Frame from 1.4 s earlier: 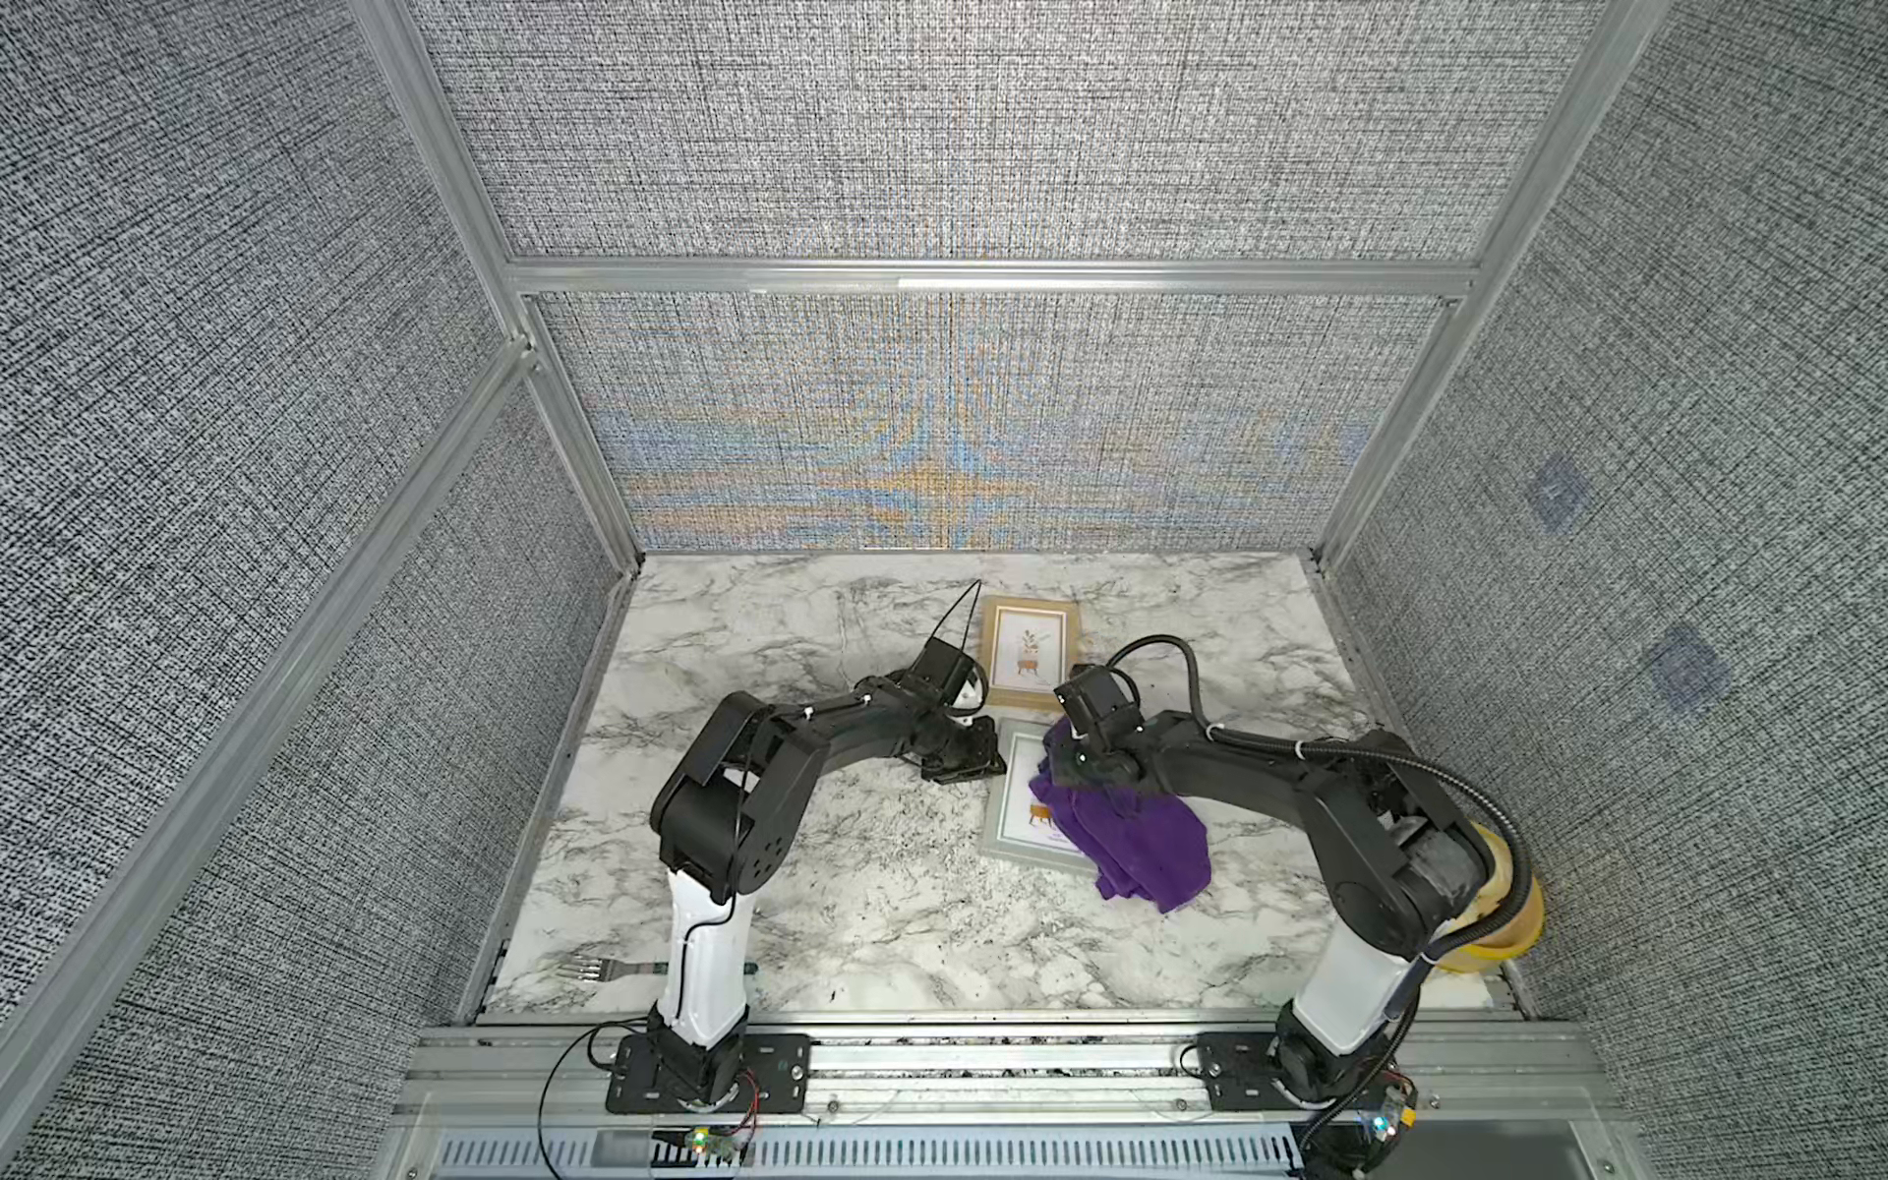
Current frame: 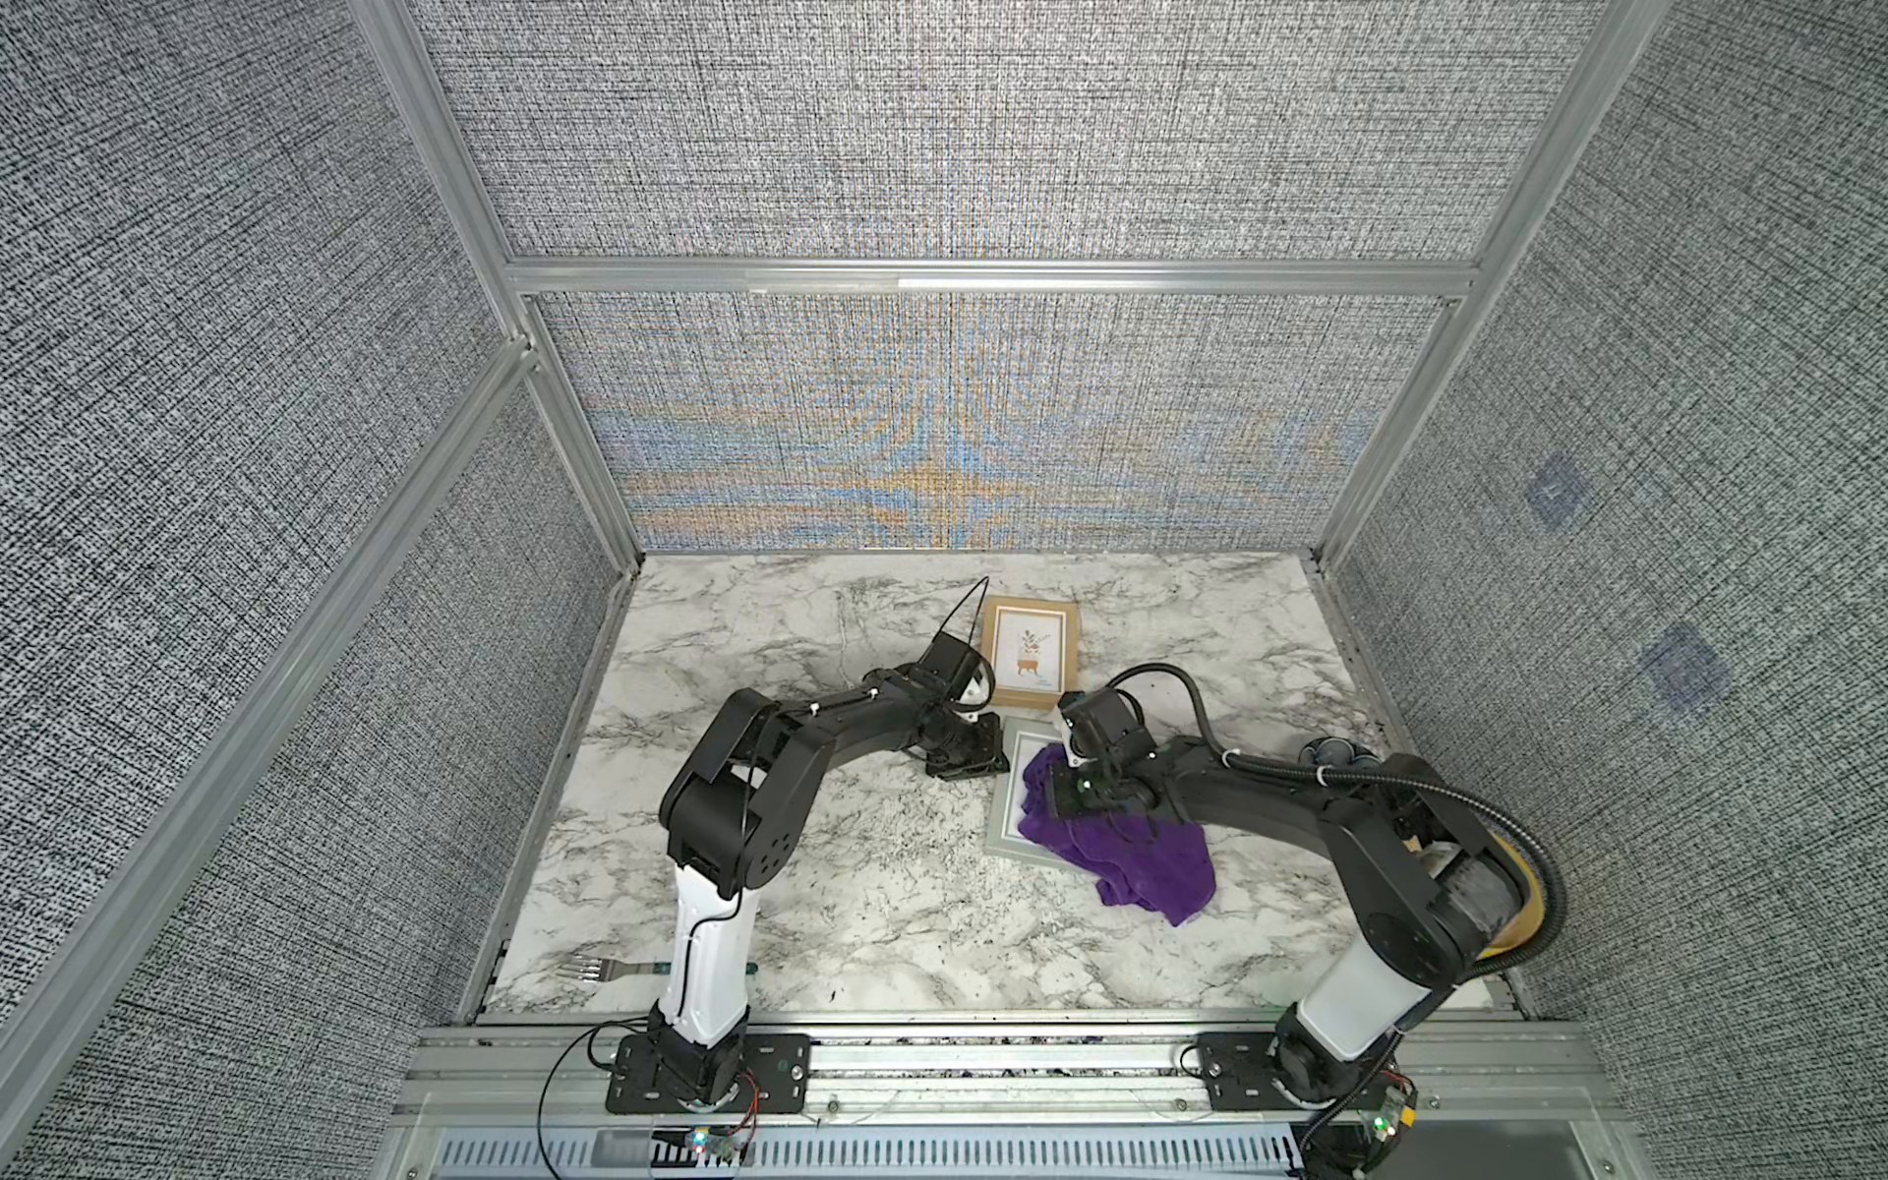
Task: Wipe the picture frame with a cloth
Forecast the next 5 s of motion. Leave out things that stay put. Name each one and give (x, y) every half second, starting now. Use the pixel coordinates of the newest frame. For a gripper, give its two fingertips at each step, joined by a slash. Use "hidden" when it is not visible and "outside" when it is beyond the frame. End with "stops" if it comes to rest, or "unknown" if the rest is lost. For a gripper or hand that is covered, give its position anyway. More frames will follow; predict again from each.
purple cloth: (1121, 835) (1142, 834) (1163, 833) (1169, 832) (1128, 830) (1127, 818) (1125, 825) (1129, 829) stops
robot's right gripper: (1053, 796)/(1056, 796) (1111, 740)/(1114, 740) (1251, 733)/(1255, 733) (1099, 800)/(1102, 800) (1070, 822)/(1073, 821) (1073, 759)/(1076, 759) (1055, 826)/(1058, 825) (1075, 824)/(1079, 823) (1079, 796)/(1082, 795) (1075, 768)/(1078, 768) (1076, 824)/(1079, 823)

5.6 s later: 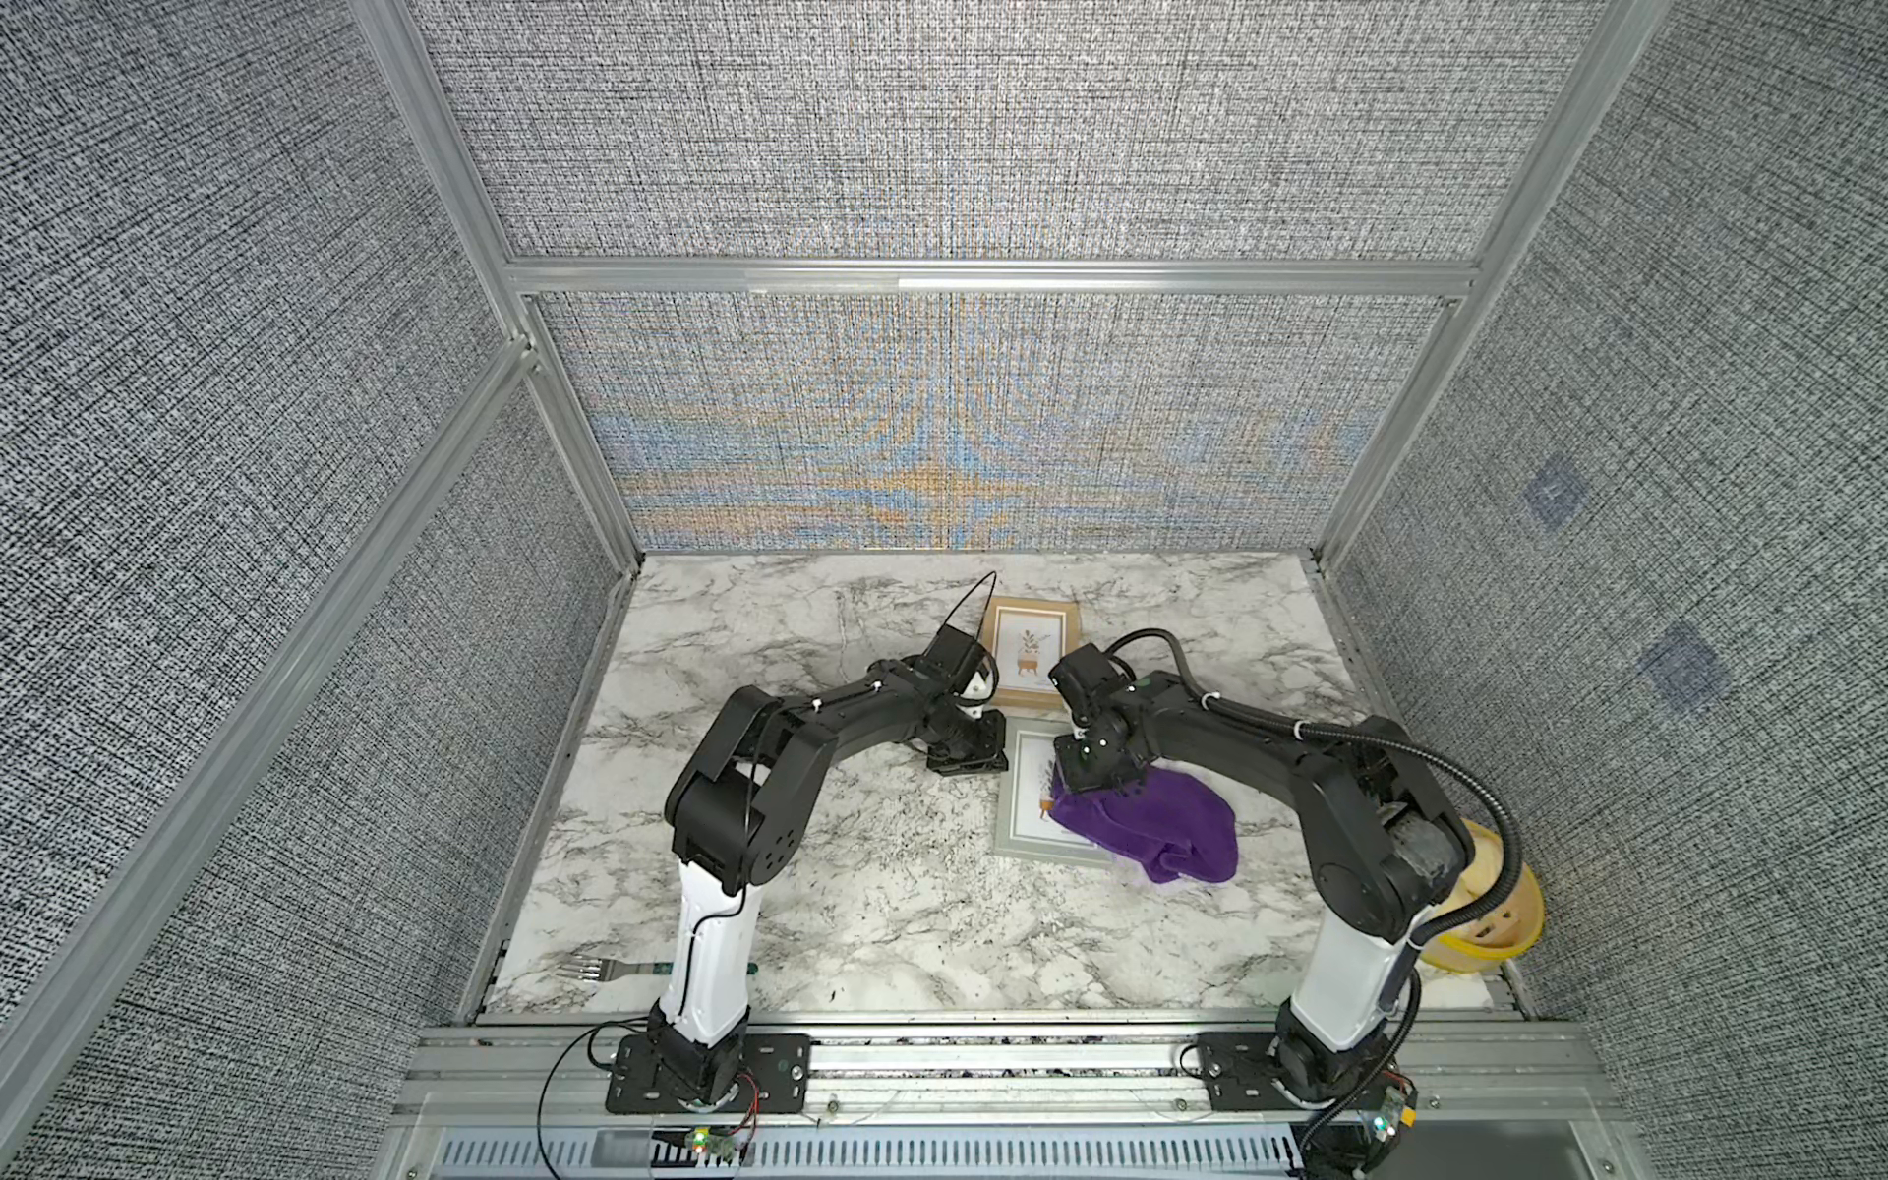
purple cloth: (1145, 817) (1139, 832) (1136, 841) (1142, 834) (1142, 816) (1145, 808) (1145, 802) (1132, 798) (1122, 793) stops
robot's right gripper: (1083, 776)/(1086, 775) (1079, 816)/(1082, 815) (1080, 836)/(1083, 835) (1081, 816)/(1084, 816) (1080, 778)/(1083, 778) (1083, 819)/(1086, 819) (1097, 711)/(1100, 711) (1060, 761)/(1063, 761) (1049, 752)/(1052, 752) stops

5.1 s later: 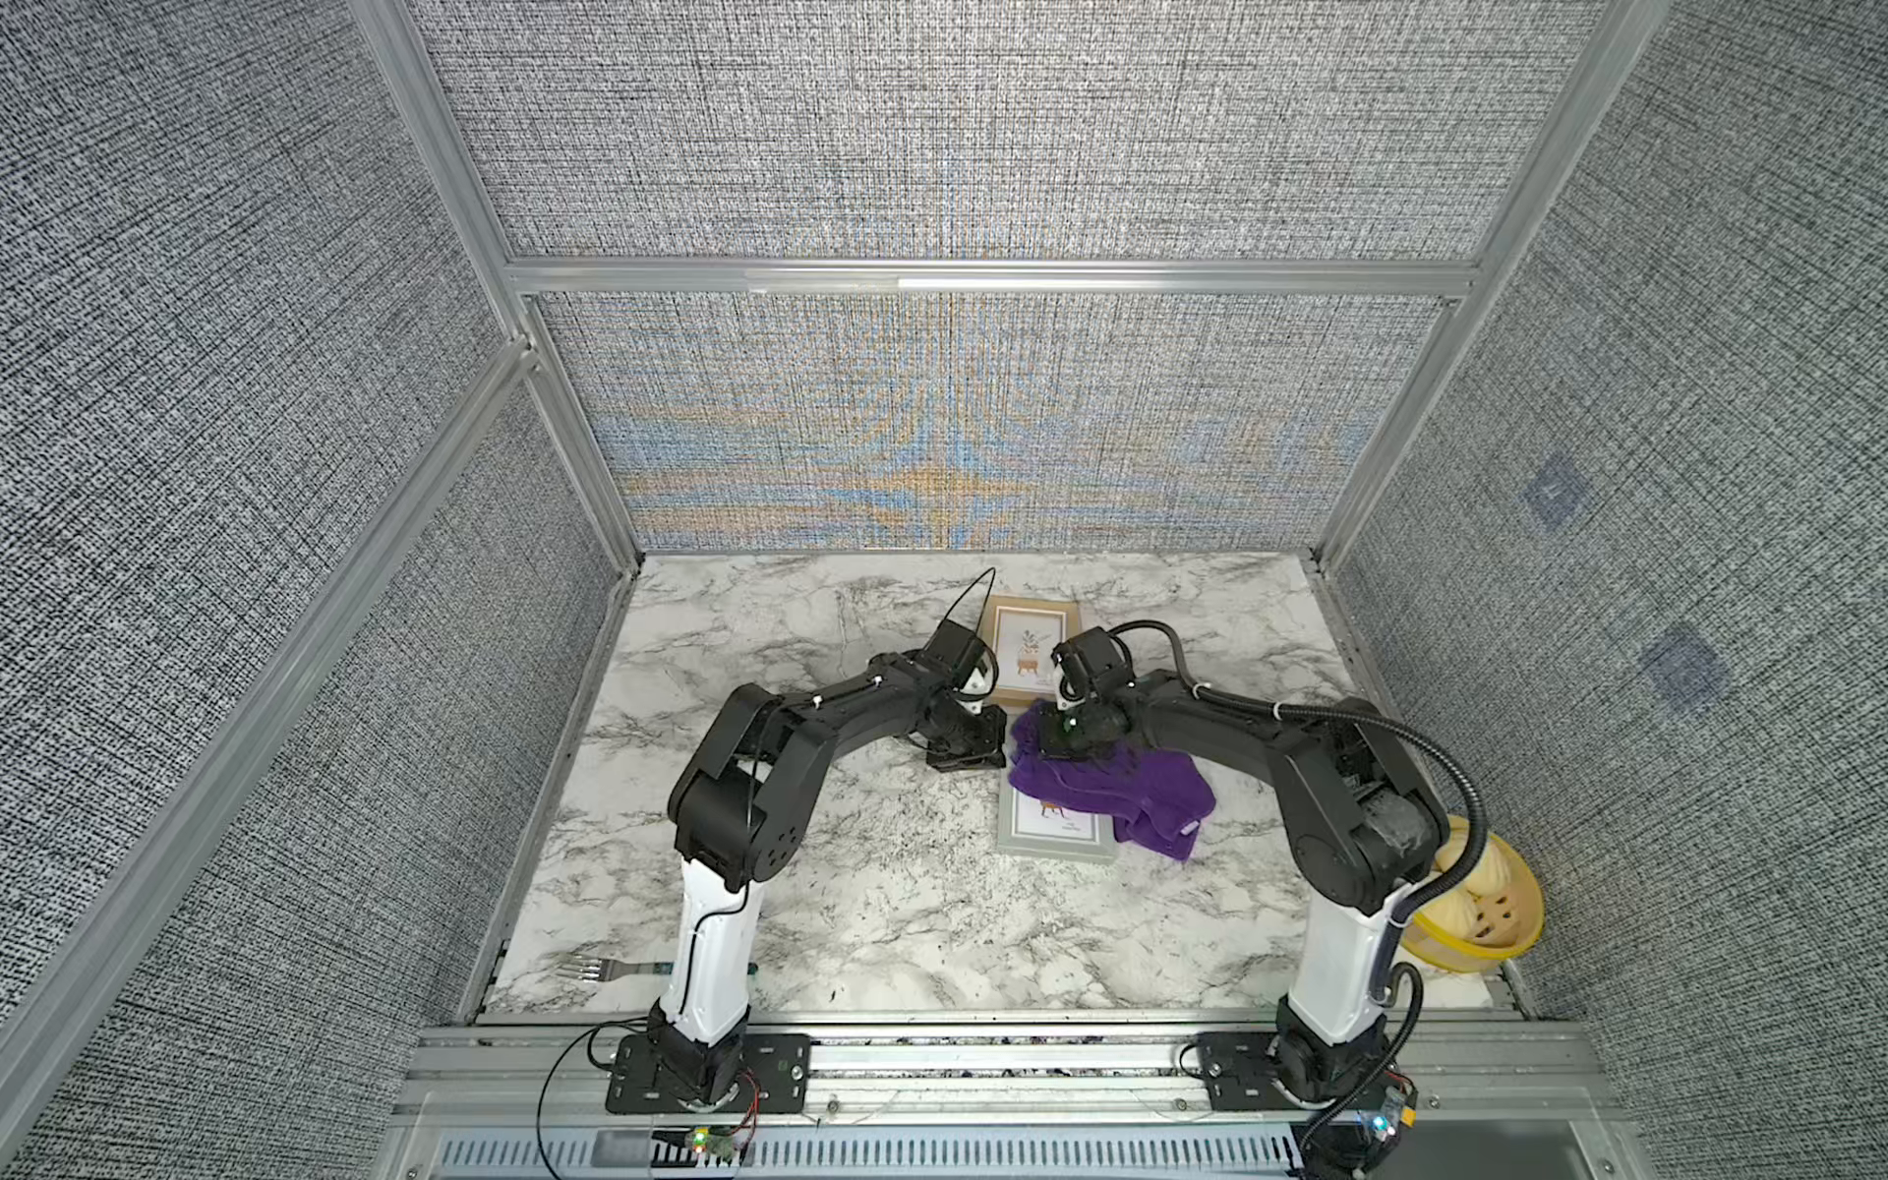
purple cloth: (1115, 782) (1097, 788) (1171, 783) (1178, 774) stops
robot's left gripper: (996, 774)/(997, 773) (996, 773)/(997, 773) (978, 757)/(1001, 754) (885, 669)/(935, 657) (711, 687)/(787, 658) (776, 685)/(845, 672) (1100, 711)/(1141, 719) (1196, 733)/(1228, 748) (1215, 723)/(1216, 724) (1147, 659)/(1214, 689) (824, 660)/(902, 664)
robot's right gripper: (1039, 742)/(1042, 742) (1031, 778)/(1034, 778) (1139, 746)/(1142, 746) (1179, 688)/(1230, 700) (1192, 674)/(1265, 693) (1200, 626)/(1258, 655) (1214, 649)/(1238, 708) (1226, 638)/(1229, 701) (1260, 610)/(1257, 672) (1289, 630)/(1314, 689) (1258, 706)/(1325, 742)

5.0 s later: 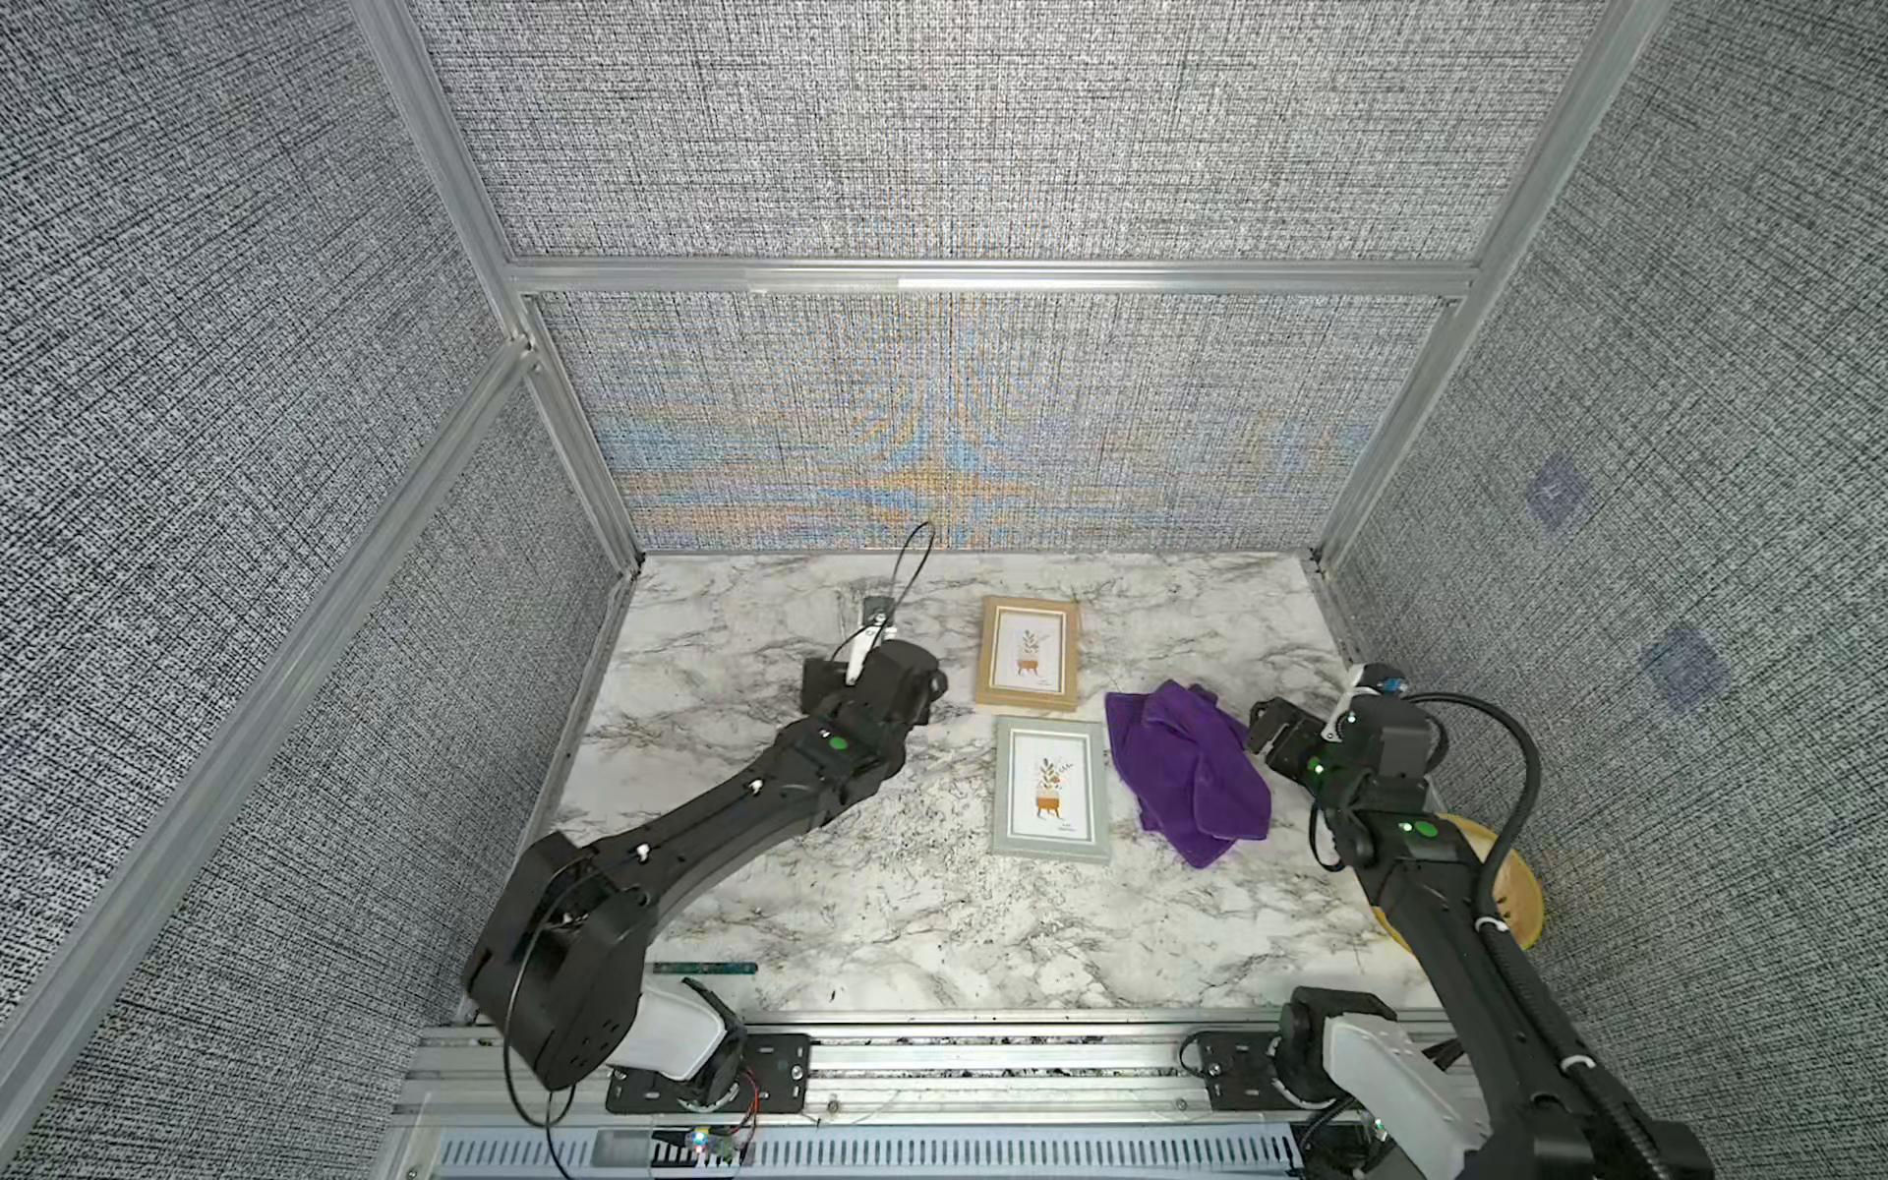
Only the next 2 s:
robot's left gripper: (824, 660)/(902, 664) (647, 730)/(724, 702) (688, 718)/(763, 709) stops
robot's right gripper: (1258, 706)/(1325, 742) (1195, 727)/(1270, 729) (1175, 729)/(1247, 722) (1192, 706)/(1264, 706) (1189, 711)/(1260, 711)

